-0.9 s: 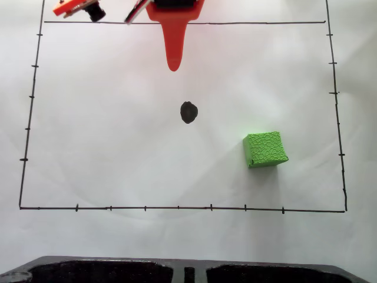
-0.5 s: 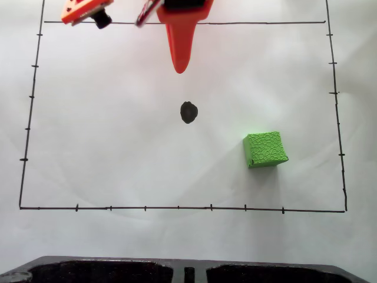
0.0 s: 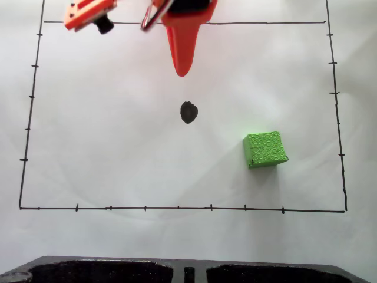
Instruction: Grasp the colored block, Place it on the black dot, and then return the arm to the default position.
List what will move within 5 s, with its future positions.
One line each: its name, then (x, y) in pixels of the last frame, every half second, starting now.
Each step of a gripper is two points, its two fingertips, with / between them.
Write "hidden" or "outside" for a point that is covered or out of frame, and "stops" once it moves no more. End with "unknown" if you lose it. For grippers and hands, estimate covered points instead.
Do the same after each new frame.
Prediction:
green block: (265, 150) (265, 150) (265, 150) (265, 150) (265, 150) (265, 150) (265, 150) (266, 151) (241, 126) (209, 111) (188, 107)
gripper: (184, 83)/(184, 83) (204, 94)/(203, 94) (255, 109)/(255, 109) (263, 118)/(261, 147) (260, 122)/(257, 172) (263, 129)/(261, 177) (261, 134)/(260, 179) (263, 141)/(263, 161) (251, 115)/(252, 136) (192, 90)/(190, 109) (187, 95)/(186, 114)

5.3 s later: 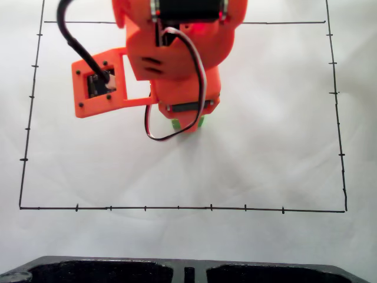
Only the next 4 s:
gripper: (187, 98)/(185, 124) (188, 85)/(187, 142) (173, 55)/(172, 109) (160, 37)/(160, 43) (159, 72)/(159, 72) (161, 84)/(161, 84) (160, 80)/(160, 80) stops

